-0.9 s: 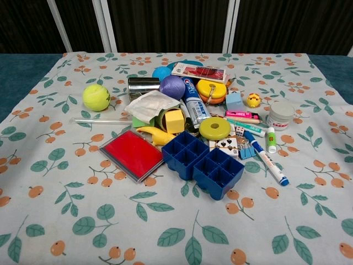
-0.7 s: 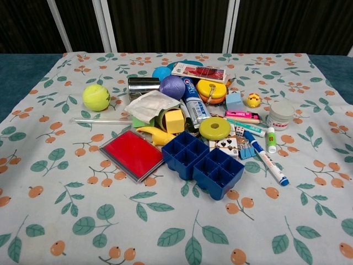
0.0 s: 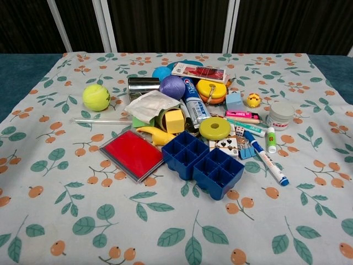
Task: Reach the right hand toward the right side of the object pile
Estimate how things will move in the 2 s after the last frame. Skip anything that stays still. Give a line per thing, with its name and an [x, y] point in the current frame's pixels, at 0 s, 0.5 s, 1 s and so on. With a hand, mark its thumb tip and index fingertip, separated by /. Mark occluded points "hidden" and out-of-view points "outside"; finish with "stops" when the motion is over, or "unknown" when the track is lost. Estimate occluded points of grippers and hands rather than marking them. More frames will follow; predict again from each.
right robot hand: outside outside [352, 87]/[329, 63] [311, 113]/[294, 87] [287, 124]/[275, 101]

